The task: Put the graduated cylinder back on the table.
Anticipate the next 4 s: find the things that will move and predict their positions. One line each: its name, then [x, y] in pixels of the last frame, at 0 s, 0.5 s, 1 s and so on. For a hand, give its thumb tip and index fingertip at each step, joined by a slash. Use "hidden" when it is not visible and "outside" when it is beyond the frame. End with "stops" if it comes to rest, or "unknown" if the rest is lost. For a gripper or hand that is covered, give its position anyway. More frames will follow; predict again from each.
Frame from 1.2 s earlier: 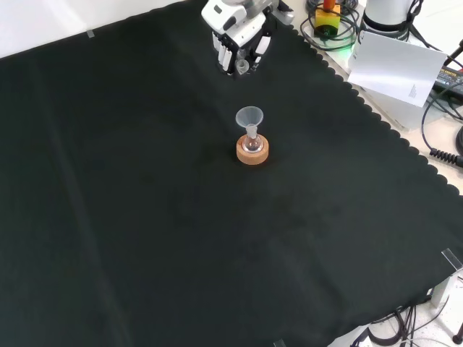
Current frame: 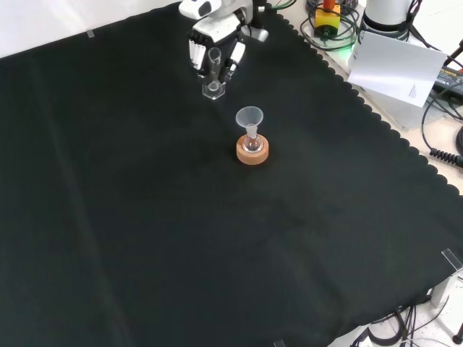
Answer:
clear glass graduated cylinder: [214, 74] [206, 83] [198, 92] [198, 96] [200, 98] stops
white and black robot hand: [224, 82]/[205, 77] [215, 91]/[197, 86] [206, 101]/[190, 94] [206, 105]/[190, 99] [208, 107]/[191, 102] [210, 104]/[187, 102] [209, 98]/[174, 96] [203, 83]/[160, 77] [205, 59]/[156, 51]

